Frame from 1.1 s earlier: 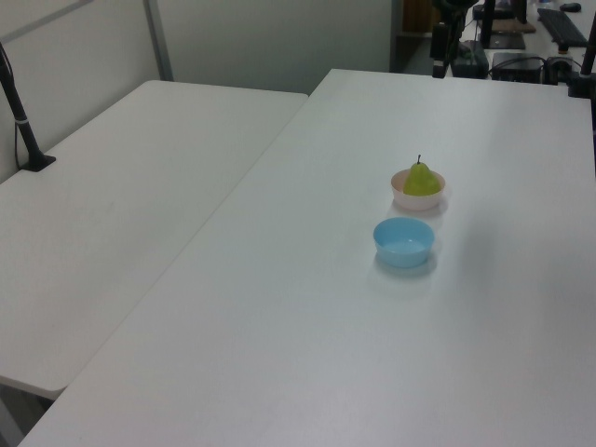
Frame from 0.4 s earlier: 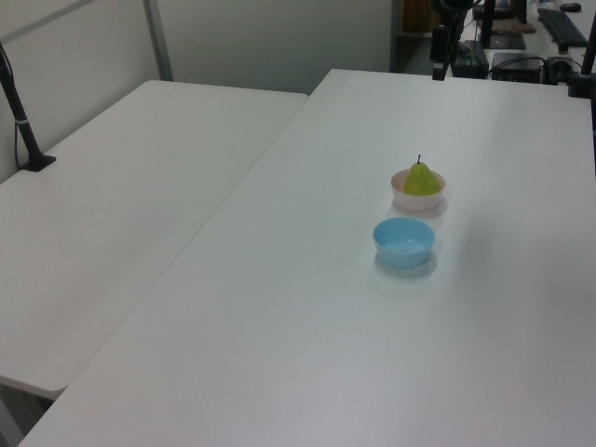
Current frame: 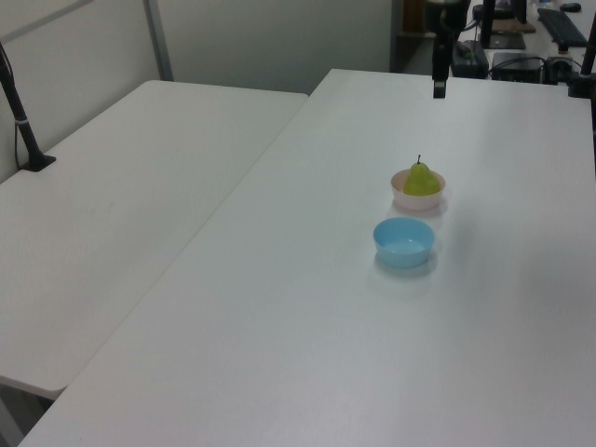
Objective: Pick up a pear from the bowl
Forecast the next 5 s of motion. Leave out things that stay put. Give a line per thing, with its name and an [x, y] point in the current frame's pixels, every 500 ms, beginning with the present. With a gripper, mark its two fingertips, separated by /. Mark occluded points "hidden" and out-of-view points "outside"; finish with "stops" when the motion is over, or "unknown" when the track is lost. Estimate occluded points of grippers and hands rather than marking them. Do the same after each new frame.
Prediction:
green pear: [421, 183] [421, 183] [421, 183] [422, 184] [422, 184] [421, 180] [422, 143] [431, 107] [435, 117] [431, 139] [430, 138]
gripper: [442, 80]/[439, 99] [430, 121]/[427, 141] [423, 152]/[421, 171] [420, 167]/[419, 186] [420, 175]/[419, 192] [418, 174]/[417, 188] [417, 137]/[414, 152] [434, 97]/[430, 110] [432, 112]/[428, 125] [431, 131]/[427, 145] [425, 106]/[418, 125]

